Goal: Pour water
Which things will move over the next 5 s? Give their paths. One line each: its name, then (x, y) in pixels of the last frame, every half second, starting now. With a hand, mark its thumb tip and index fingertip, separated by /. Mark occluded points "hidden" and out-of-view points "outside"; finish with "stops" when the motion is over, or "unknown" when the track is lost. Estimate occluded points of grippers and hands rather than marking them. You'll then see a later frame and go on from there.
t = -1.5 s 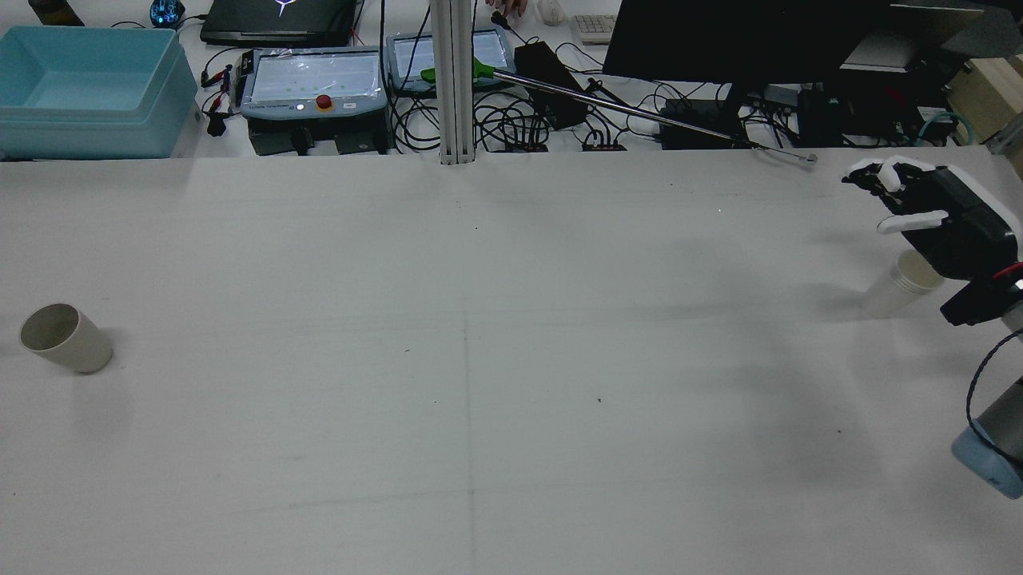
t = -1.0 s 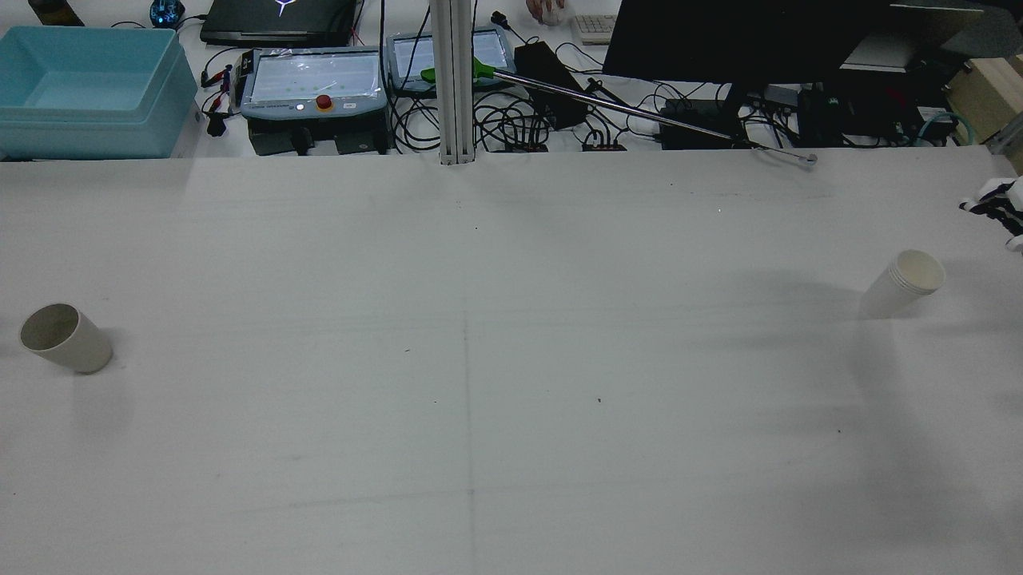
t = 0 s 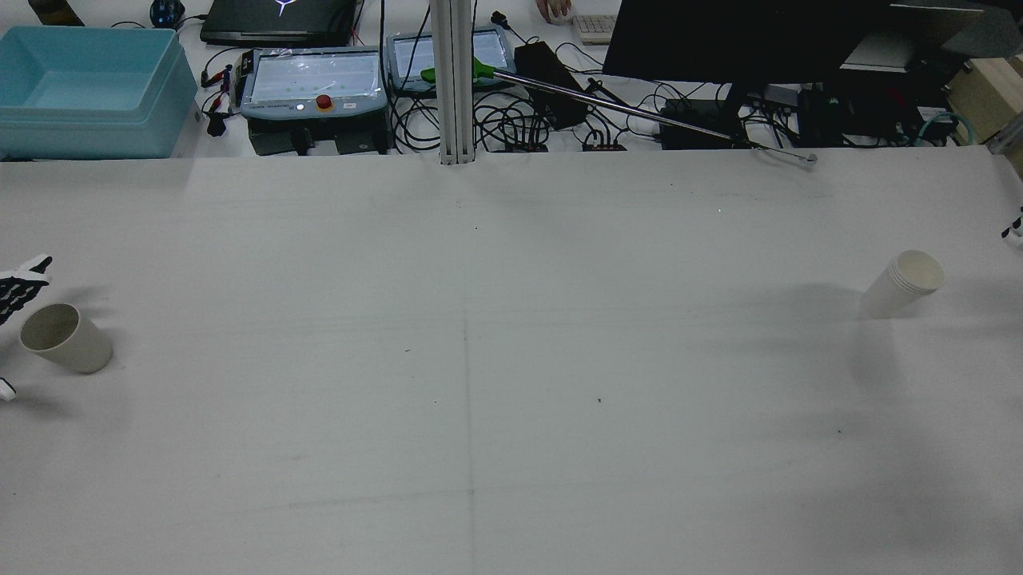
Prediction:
beige paper cup: (67, 339) (67, 339) (67, 339) (67, 339) (68, 333) (70, 326) stops
left robot hand: (16, 396)/(51, 257) (35, 393)/(70, 258) (54, 390)/(88, 258) (73, 387)/(107, 259) (81, 373)/(113, 264) (89, 360)/(119, 270) (95, 349)/(124, 271) (98, 342)/(128, 265) (98, 340)/(128, 263) (95, 342)/(126, 265) (90, 344)/(123, 267)
right robot hand: (1021, 244)/(1002, 235) (1021, 246)/(1002, 234) (1021, 248)/(1001, 233) (1021, 249)/(1001, 232) (1020, 245)/(996, 229) (1019, 241)/(991, 225) (1017, 252)/(989, 226) (1013, 286)/(991, 231) (998, 305)/(981, 232) (971, 310)/(958, 229) (939, 315)/(930, 226)

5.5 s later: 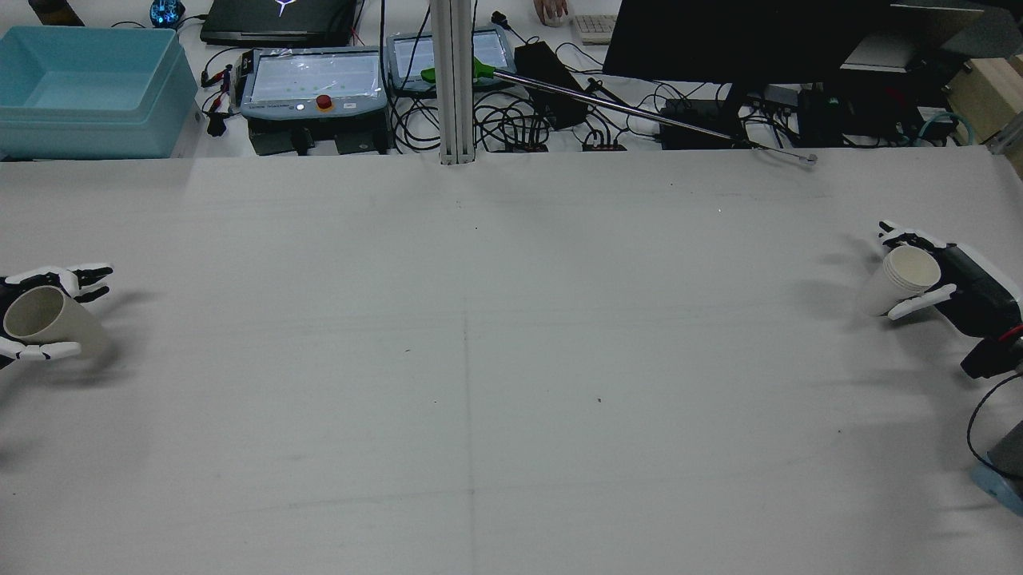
beige paper cup: (56, 324) (47, 325) (52, 317) (80, 290) (226, 276) (353, 274) (433, 296) (480, 310) (327, 302) (125, 287) (81, 292)
white paper cup: (898, 281) (891, 277) (904, 246) (957, 180) (921, 73) (851, 20) (718, 76) (638, 102) (817, 45) (929, 88) (943, 185)
left robot hand: (80, 347)/(113, 268) (71, 349)/(103, 269) (78, 341)/(110, 263) (108, 317)/(141, 236) (252, 307)/(289, 231) (376, 308)/(415, 237) (455, 333)/(492, 263) (500, 343)/(535, 276) (351, 339)/(391, 263) (151, 319)/(194, 233) (112, 324)/(150, 233)
right robot hand: (889, 315)/(881, 224) (878, 320)/(852, 260) (880, 274)/(884, 214) (927, 208)/(939, 138) outside outside outside (657, 152)/(615, 40) (781, 95)/(808, 3) (886, 117)/(921, 31) (910, 200)/(936, 140)

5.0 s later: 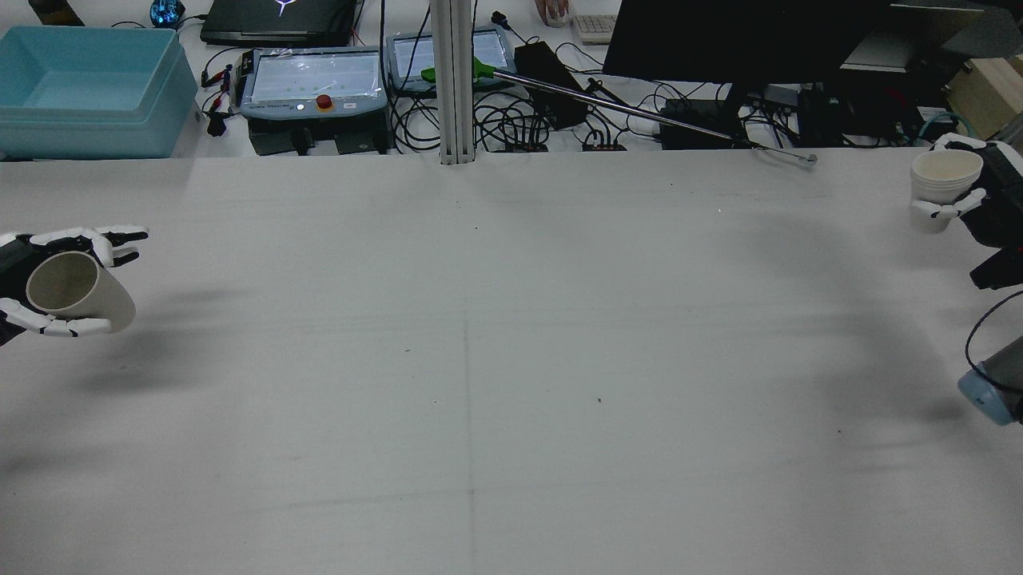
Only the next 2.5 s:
beige paper cup: (80, 292) (92, 317) (127, 354) (142, 358) (136, 355) (130, 352)
left robot hand: (110, 324)/(149, 233) (119, 348)/(154, 262) (153, 384)/(185, 294) (160, 416)/(190, 283) (147, 402)/(175, 272) (134, 387)/(160, 260)

